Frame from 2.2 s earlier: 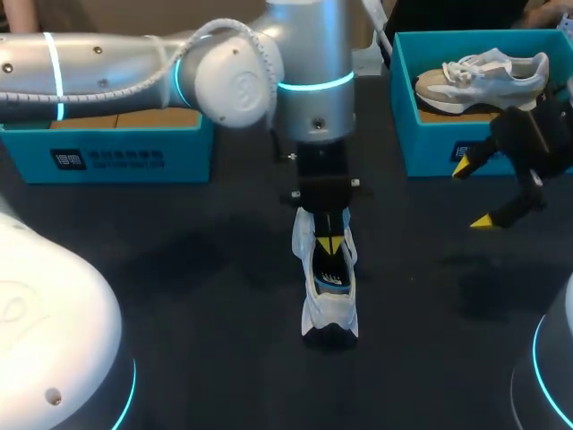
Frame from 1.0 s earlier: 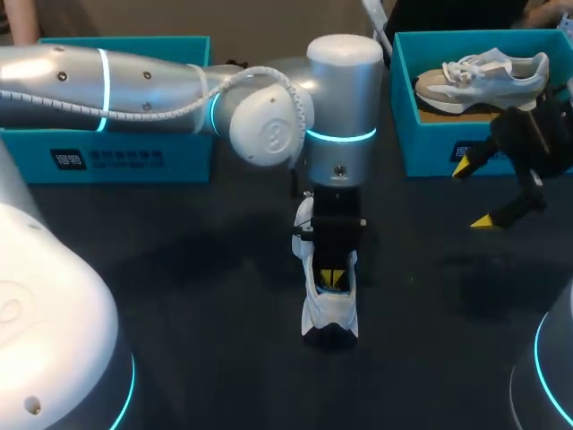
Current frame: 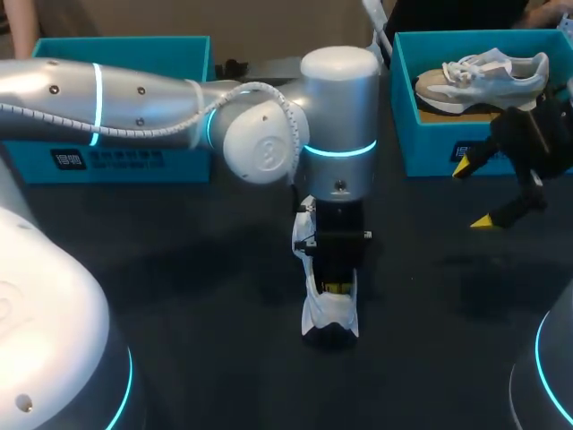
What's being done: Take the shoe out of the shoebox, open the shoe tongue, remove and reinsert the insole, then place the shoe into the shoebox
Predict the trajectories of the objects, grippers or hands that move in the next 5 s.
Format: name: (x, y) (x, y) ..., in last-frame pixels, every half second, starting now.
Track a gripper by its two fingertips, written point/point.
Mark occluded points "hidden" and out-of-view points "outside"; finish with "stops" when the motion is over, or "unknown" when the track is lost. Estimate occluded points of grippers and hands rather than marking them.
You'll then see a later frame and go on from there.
robot's left gripper: (339, 295)/(338, 295) (335, 309)/(334, 309) (335, 312)/(335, 312) (337, 277)/(336, 277) (343, 255)/(329, 255) (353, 256)/(307, 254) (354, 247)/(306, 245) (353, 208)/(304, 210) (341, 198)/(313, 199) (338, 210)/(319, 211) (336, 232)/(319, 231)

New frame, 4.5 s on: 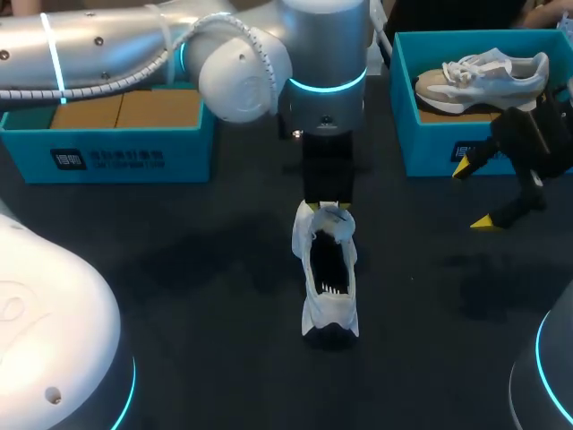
robot's left gripper: (338, 210)/(319, 211) (336, 232)/(319, 231) (341, 220)/(323, 220) (350, 222)/(333, 221) (343, 228)/(324, 226) (340, 237)/(321, 234) (344, 243)/(324, 242) (333, 257)/(323, 257) (329, 257)/(318, 258) (339, 250)/(324, 255) (339, 234)/(296, 258)

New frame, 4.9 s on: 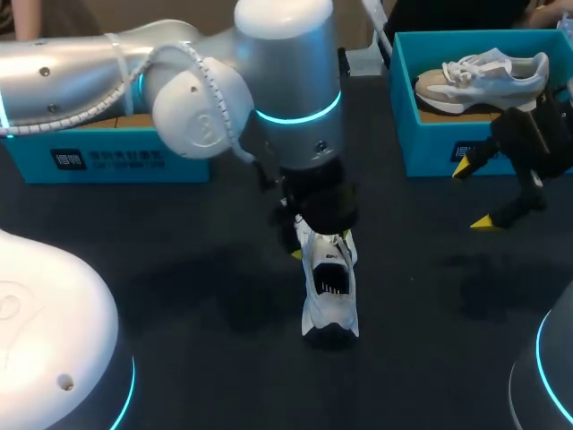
white sneaker with black logo: (326, 271) (326, 271) (326, 271) (326, 271) (326, 271) (326, 271) (326, 271) (322, 263) (314, 249) (305, 212) (295, 174)
robot's left gripper: (337, 236)/(302, 255) (338, 233)/(297, 263) (325, 250)/(304, 295) (316, 276)/(318, 328) (332, 287)/(334, 336) (338, 303)/(341, 338) (334, 300)/(336, 342) (327, 321)/(327, 329) (322, 316)/(322, 324) (318, 280)/(318, 287) (296, 231)/(295, 238)

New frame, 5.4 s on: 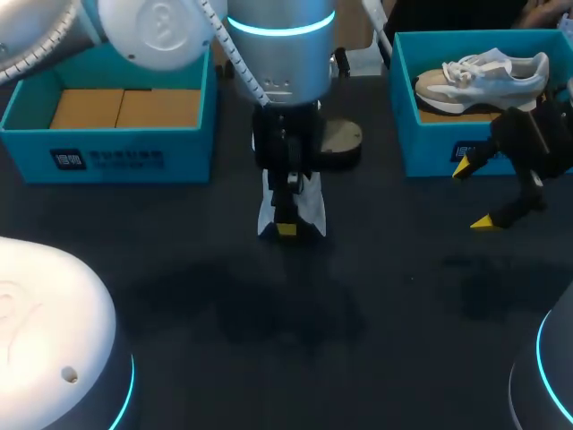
white sneaker with black logo: (289, 165) (253, 147) (190, 122) (127, 98) (64, 76) (15, 59) (15, 57) (11, 44) (21, 35) (36, 39) (50, 43)
robot's left gripper: (290, 225)/(289, 233) (251, 208)/(249, 214) (183, 177)/(181, 183) (100, 142)/(97, 148) (39, 131)/(36, 136) (3, 103)/(0, 108) (4, 101)/(2, 106) outside (8, 69)/(4, 74) outside outside

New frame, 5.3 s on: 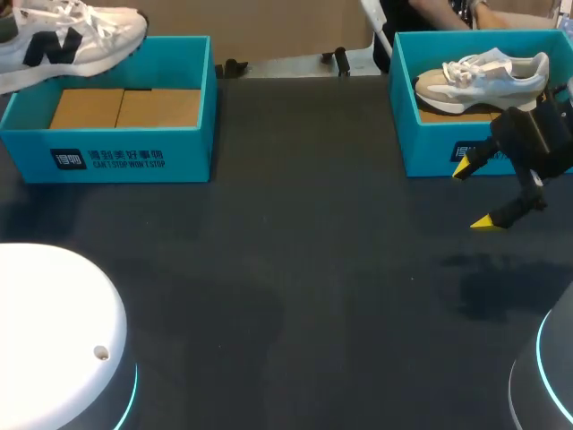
white sneaker with black logo: (59, 45) (57, 47) (72, 61) (87, 75) (101, 89) (106, 98) (109, 110) (110, 118) (110, 123) stops
robot's left gripper: outside outside outside (15, 65)/(7, 64) (30, 90)/(22, 89) (38, 105)/(30, 104) (40, 120)/(32, 119) (41, 129)/(33, 129) (43, 135)/(36, 134) (45, 140)/(38, 139) (51, 139)/(34, 136)

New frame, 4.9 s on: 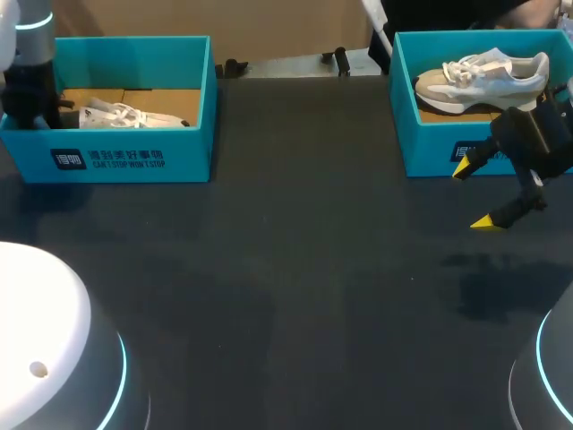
robot's left gripper: (51, 140)/(35, 137) (50, 131)/(33, 128) (44, 113)/(26, 111) (29, 85)/outside (13, 69)/outside (5, 68)/outside stops
robot's right gripper: (475, 227)/(459, 182) (475, 227)/(459, 182) (475, 227)/(459, 182) (475, 227)/(459, 182) (483, 209)/(477, 166) (498, 149)/(514, 118) (499, 106)/(531, 87) (501, 100)/(534, 81) (508, 60)/(553, 50) (516, 45)/(561, 42) (520, 43)/(563, 43)

